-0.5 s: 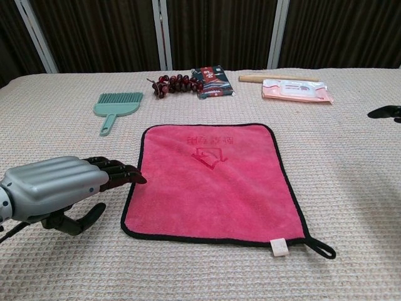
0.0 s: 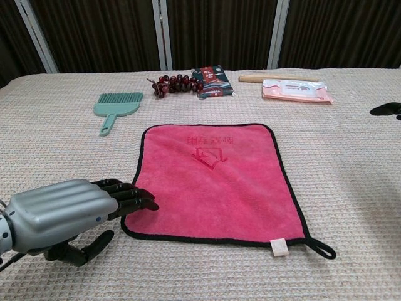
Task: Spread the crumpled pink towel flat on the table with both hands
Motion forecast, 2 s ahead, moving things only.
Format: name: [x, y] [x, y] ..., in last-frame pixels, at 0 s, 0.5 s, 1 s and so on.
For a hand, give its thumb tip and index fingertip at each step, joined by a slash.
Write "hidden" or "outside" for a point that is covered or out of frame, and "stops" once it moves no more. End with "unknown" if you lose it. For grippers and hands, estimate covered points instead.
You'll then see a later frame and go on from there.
left robot hand: [112, 232]/[158, 208] [86, 255]/[138, 230] [83, 257]/[134, 232] [82, 263]/[135, 238] [71, 276]/[128, 250]

